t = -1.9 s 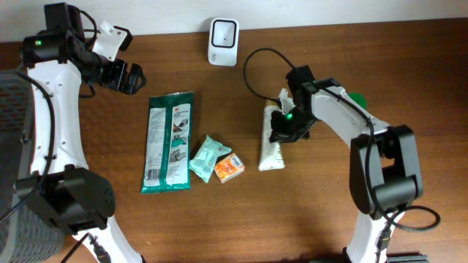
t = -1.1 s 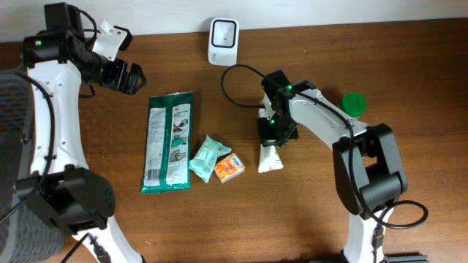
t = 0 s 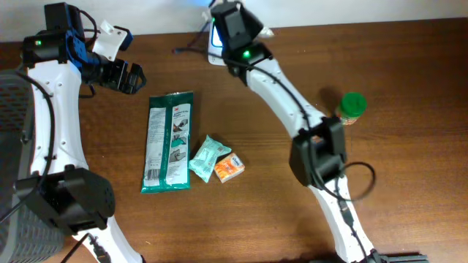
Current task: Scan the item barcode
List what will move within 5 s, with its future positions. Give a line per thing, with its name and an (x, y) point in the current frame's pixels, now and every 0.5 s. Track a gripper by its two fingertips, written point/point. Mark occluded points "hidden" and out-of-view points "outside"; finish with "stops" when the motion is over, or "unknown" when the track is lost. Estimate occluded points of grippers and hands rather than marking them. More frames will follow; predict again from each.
white tube with tan cap: (243, 24) (244, 33) (290, 77) (322, 101) (355, 125) (369, 135) stops
small orange pack: (229, 168) (229, 168) (229, 168) (229, 168) (229, 168) (229, 168) (239, 157) (244, 153) (232, 150) (240, 119) (233, 73)
jar with green lid: (350, 109) (350, 109) hidden hidden (390, 116) stops
robot's right gripper: (251, 19)/(251, 19) (255, 40)/(255, 40) (285, 75)/(286, 75) (345, 135)/(347, 136) (294, 125)/(307, 125) (214, 165)/(218, 164) (238, 170)/(243, 170) (247, 148)/(255, 148) (239, 153)/(240, 153) (245, 125)/(245, 125) (247, 25)/(247, 25)

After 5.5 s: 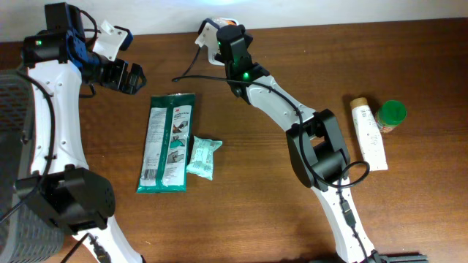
small orange pack: (227, 26) (276, 73) (331, 131) (331, 131) (331, 131) (331, 131) hidden (331, 131) hidden (331, 131) (331, 131)
small mint-green packet: (203, 157) (203, 157) (203, 157) (206, 155) (215, 151) (216, 151) (223, 146) (239, 109) (229, 45) (228, 26) hidden
robot's right gripper: (236, 29)/(236, 29) (298, 98)/(298, 98) (299, 119)/(321, 123) (184, 154)/(184, 154) (232, 144)/(244, 142) (216, 144)/(227, 143) (225, 135)/(225, 135) (254, 118)/(254, 118) (244, 28)/(244, 28) (237, 25)/(237, 25) (260, 68)/(260, 68)

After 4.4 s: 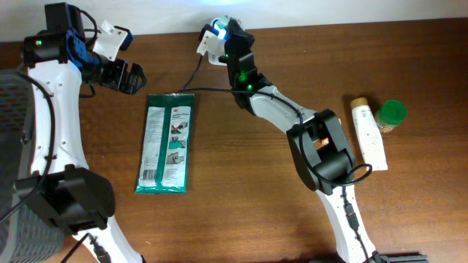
small mint-green packet: (228, 26) hidden (315, 136) (333, 149) (341, 154) (341, 154) (341, 154) (333, 156) stops
large green and white 3M pouch: (165, 143) (165, 143) (165, 143) (165, 143) (167, 143) (194, 134) (210, 127) (231, 121) (280, 96) (231, 43) (201, 12)
robot's left gripper: (113, 71)/(145, 82) (112, 71)/(145, 81) (113, 71)/(145, 81) (113, 71)/(145, 82) (121, 74)/(152, 83) (163, 99)/(163, 99) (199, 125)/(199, 125) (160, 107)/(163, 107) (129, 108)/(164, 102) stops
robot's right gripper: (237, 25)/(237, 25) (238, 33)/(238, 33) (334, 140)/(336, 140) (229, 105)/(247, 108) (171, 145)/(181, 149) (225, 136)/(225, 136) (212, 127)/(220, 130) (230, 127)/(231, 127) (271, 109)/(271, 108) (232, 1)/(232, 1) (214, 13)/(214, 13)

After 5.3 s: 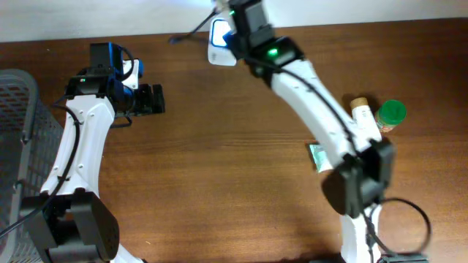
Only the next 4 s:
large green and white 3M pouch: hidden (308, 113) (306, 134) stops
robot's left gripper: (128, 108)/(163, 102) (129, 108)/(163, 103) (129, 108)/(163, 103) (129, 108)/(163, 103) (129, 108)/(163, 103) (129, 108)/(163, 103) (108, 114)/(154, 120) (121, 166)/(162, 172) (121, 166)/(162, 172)
robot's right gripper: (240, 24)/(240, 24) (311, 127)/(315, 127) (328, 114)/(376, 116) (341, 108)/(391, 108) (316, 159)/(354, 156) stops

